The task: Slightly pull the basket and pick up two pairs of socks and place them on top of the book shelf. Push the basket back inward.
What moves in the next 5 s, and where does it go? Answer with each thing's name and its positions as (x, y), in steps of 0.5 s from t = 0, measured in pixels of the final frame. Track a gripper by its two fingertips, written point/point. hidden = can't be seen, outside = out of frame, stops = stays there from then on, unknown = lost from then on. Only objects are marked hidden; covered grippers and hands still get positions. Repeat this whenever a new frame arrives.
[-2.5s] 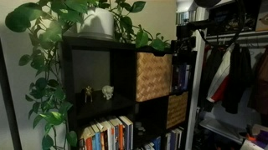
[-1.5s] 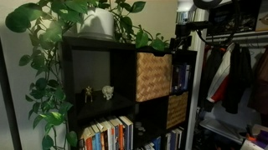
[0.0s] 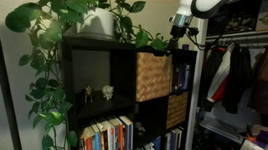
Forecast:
gripper: (170, 53)/(167, 56) (163, 55)/(162, 59) (157, 56)/(158, 62) (155, 54)/(156, 61) (154, 57)/(156, 64) (154, 58)/(157, 65) (157, 58)/(161, 64) (162, 58)/(167, 63) (165, 57)/(169, 61) (168, 50)/(167, 54) (175, 50)/(170, 53)

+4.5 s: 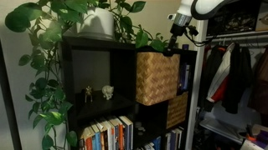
black and white striped socks: hidden hidden hidden hidden hidden hidden hidden hidden (172, 50) (171, 45) (170, 40)
gripper: (168, 49)/(167, 54) (175, 50)/(170, 54) (175, 56)/(168, 59) (173, 56)/(165, 59) (171, 59)/(164, 61) (169, 60)/(164, 62) (168, 60)/(167, 61) (170, 55)/(169, 55) (172, 48)/(171, 48) (172, 40)/(170, 40) (170, 35)/(169, 35)

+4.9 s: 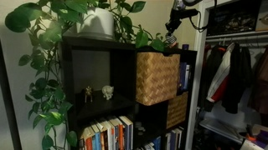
black and white striped socks: (171, 40) (168, 43) (167, 43) (167, 44) (167, 44) (167, 44) hidden hidden hidden hidden hidden
gripper: (171, 35)/(170, 35) (166, 39)/(165, 39) (168, 38)/(164, 40) (170, 36)/(163, 40) (170, 35)/(163, 38) (174, 40)/(166, 42) (176, 47)/(168, 49) (176, 55)/(168, 57) (173, 61)/(165, 63) (170, 63)/(163, 65) (168, 65)/(165, 66)

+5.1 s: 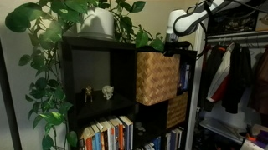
white patterned socks: hidden hidden (168, 56) (169, 50) (171, 44) (173, 40) (175, 43) (173, 45) stops
gripper: (168, 65)/(165, 66) (168, 61)/(167, 62) (171, 55)/(170, 56) (172, 49)/(171, 49) (173, 40)/(172, 40) (178, 36)/(176, 37) (178, 41)/(177, 42) (176, 45)/(175, 45) (176, 43)/(172, 44) (178, 37)/(169, 39) (180, 30)/(170, 32)

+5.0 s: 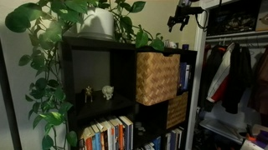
gripper: (180, 30)/(170, 32) (182, 34)/(172, 34) (185, 43)/(174, 43) (183, 56)/(177, 57) (176, 63)/(175, 63) (170, 64)/(170, 64) (167, 64)/(166, 64) (164, 64)/(163, 64) (163, 64)/(163, 64) (166, 64)/(163, 64) (172, 63)/(164, 64)

